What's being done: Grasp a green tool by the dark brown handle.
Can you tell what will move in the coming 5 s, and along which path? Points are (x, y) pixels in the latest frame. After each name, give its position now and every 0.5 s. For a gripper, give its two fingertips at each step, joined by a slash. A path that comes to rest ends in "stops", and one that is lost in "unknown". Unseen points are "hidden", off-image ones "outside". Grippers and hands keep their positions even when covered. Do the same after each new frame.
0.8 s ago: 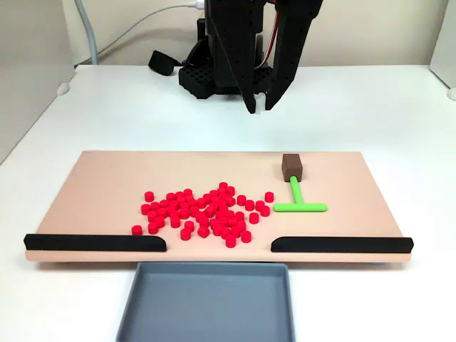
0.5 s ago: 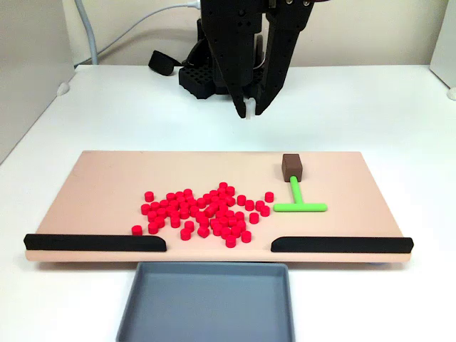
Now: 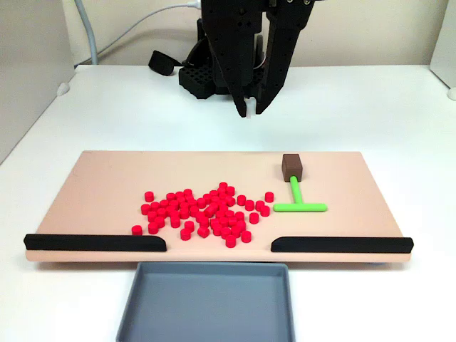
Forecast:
gripper: (248, 116)/(248, 116) (249, 117)/(249, 117) (272, 126)/(272, 126) (279, 141)/(279, 141) (283, 138)/(283, 138) (280, 140)/(282, 140) (279, 141)/(287, 141) (277, 146)/(298, 146) (275, 159)/(296, 159) (275, 164)/(295, 164) (281, 166)/(297, 166)

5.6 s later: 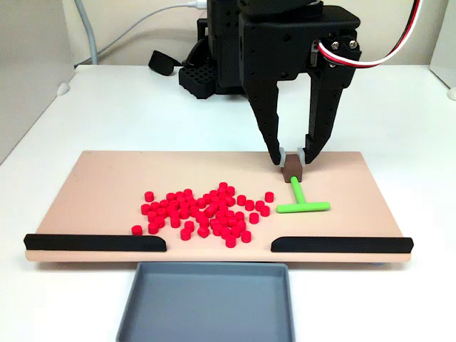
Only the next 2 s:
green tool with brown handle: (297, 187) (279, 133) (259, 127) (231, 124) (214, 123)
gripper: (283, 165)/(294, 165) (265, 114)/(276, 114) (245, 108)/(256, 108) (208, 105)/(219, 105) (204, 104)/(215, 104)

